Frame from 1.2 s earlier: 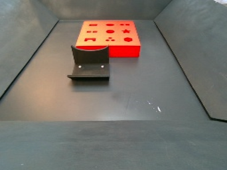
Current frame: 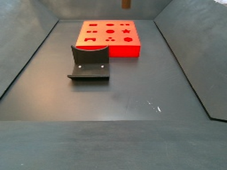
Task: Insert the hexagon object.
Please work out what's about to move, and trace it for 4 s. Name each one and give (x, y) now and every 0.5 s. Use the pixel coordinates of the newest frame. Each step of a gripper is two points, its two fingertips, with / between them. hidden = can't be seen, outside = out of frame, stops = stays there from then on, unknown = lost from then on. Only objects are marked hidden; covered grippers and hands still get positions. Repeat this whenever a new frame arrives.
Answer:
brown hexagonal peg: (126, 3) (128, 8) (129, 14) (130, 19) (130, 22) (130, 25) (128, 28) (130, 32) (133, 35)
robot gripper: outside outside outside (124, 16)/(136, 14) (125, 20)/(136, 17) (124, 23)/(135, 20) (123, 25)/(133, 22) (125, 30)/(135, 27) (128, 34)/(137, 30)

